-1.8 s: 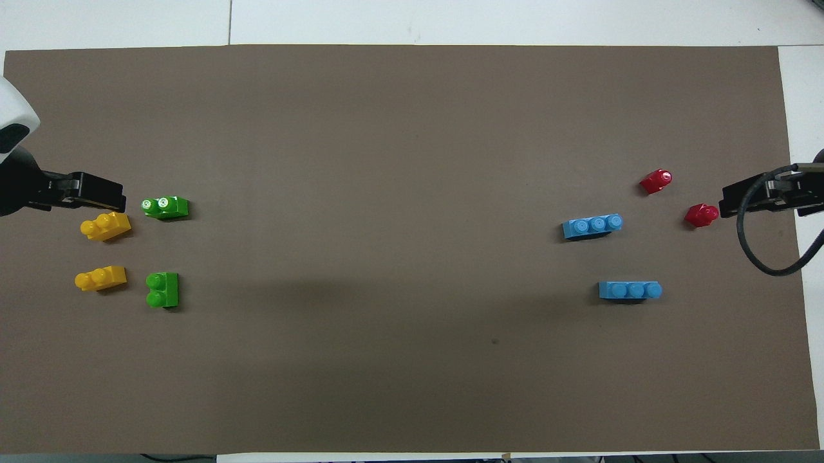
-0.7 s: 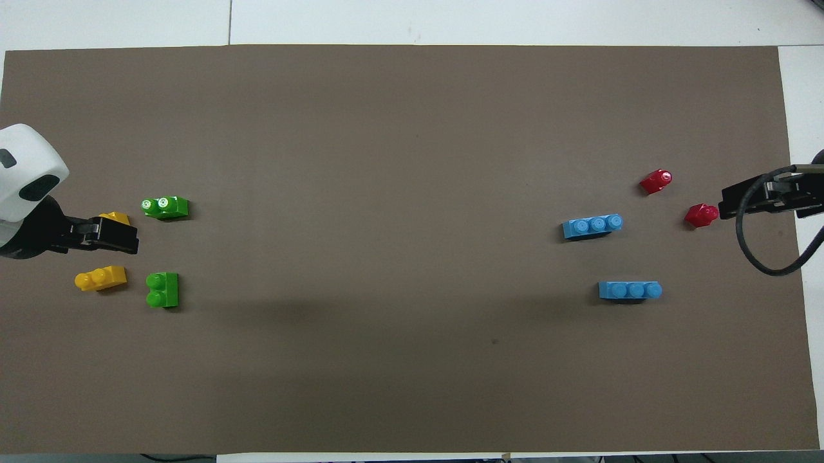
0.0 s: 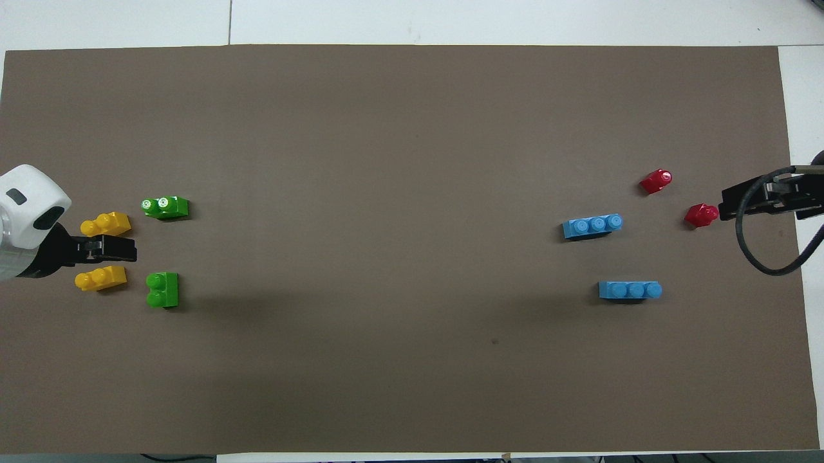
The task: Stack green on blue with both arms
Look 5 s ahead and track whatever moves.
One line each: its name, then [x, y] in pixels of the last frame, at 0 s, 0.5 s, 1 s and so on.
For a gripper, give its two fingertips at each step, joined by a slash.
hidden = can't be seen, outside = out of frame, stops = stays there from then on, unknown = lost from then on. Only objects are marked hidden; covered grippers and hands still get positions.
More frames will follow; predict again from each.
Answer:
green brick: [162, 289] [162, 289] [162, 289] [162, 289] [162, 289] [163, 289] [147, 277] [133, 270] [123, 265] [119, 258] [124, 256]
long blue brick: [592, 226] [592, 226] [592, 226] [592, 226] [592, 226] [592, 226] [592, 226] [592, 226] [593, 226] [581, 211] [518, 195]
robot's left gripper: [129, 253]/[71, 258] [151, 260]/[98, 264] [162, 276]/[113, 282] [172, 282]/[126, 287] [178, 284]/[134, 289] [172, 287]/[153, 289] [160, 269]/[142, 272] [136, 259]/[116, 265] [130, 250]/[109, 260] [126, 242]/[106, 253] [130, 241]/[111, 253]
robot's right gripper: [798, 210]/[726, 211] [759, 225]/[699, 194] [689, 228]/[664, 176] [655, 228]/[636, 179] [633, 232]/[619, 186] [625, 240]/[610, 196] [618, 245]/[605, 202] [616, 246]/[603, 203] [606, 237]/[599, 214] [606, 217]/[601, 201] [521, 195]/[518, 177]

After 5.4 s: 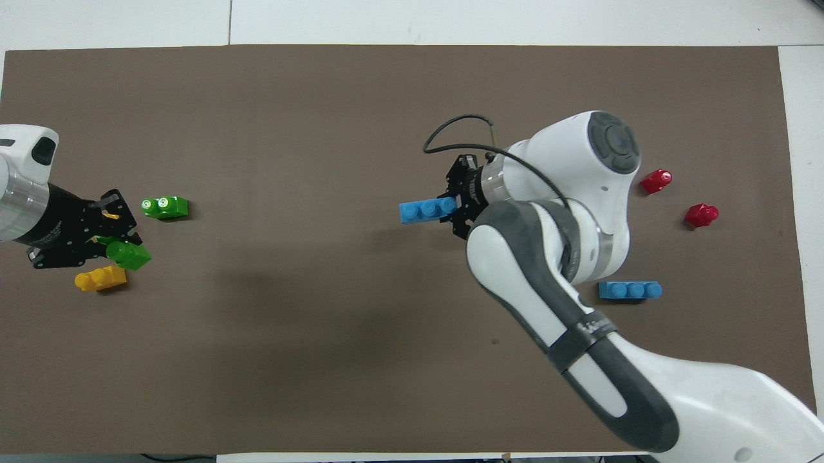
green brick: [126, 253] [172, 243] [229, 229] [287, 222] [335, 232] [366, 237] [388, 234] stops
long blue brick: [427, 210] [412, 229] [401, 243] stops
robot's left gripper: [136, 237]/[118, 252] [168, 225]/[158, 245] [223, 218]/[221, 238] [295, 215]/[298, 235] [347, 228]/[351, 247] [371, 227]/[375, 245] [383, 225]/[387, 242] [389, 229]/[393, 246] stops
robot's right gripper: [429, 228]/[427, 210] [412, 250]/[410, 233] stops

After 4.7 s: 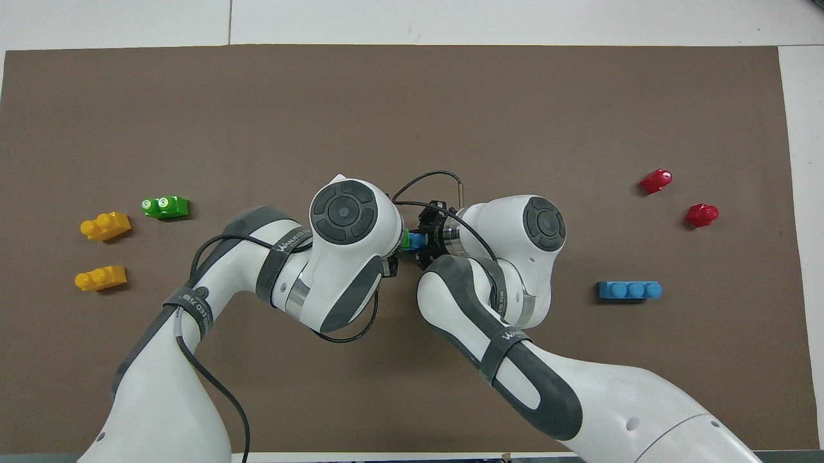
robot's left gripper: [390, 230]/[391, 247] [386, 223]/[389, 260] [370, 198]/[377, 245] [252, 172]/[243, 225] [157, 178]/[128, 230] [129, 226]/[69, 253] [129, 231]/[65, 247] [124, 221]/[57, 233] [129, 216]/[63, 225] [130, 213]/[62, 221] [121, 212]/[52, 221]
robot's right gripper: [413, 250]/[414, 234] [413, 248]/[414, 231] [413, 247]/[414, 231] [415, 251]/[416, 214] [453, 216]/[458, 177] [528, 200]/[520, 153] [631, 180]/[589, 144] [738, 190]/[677, 177] [790, 209]/[719, 203] [797, 209]/[724, 203] [805, 208]/[731, 205]

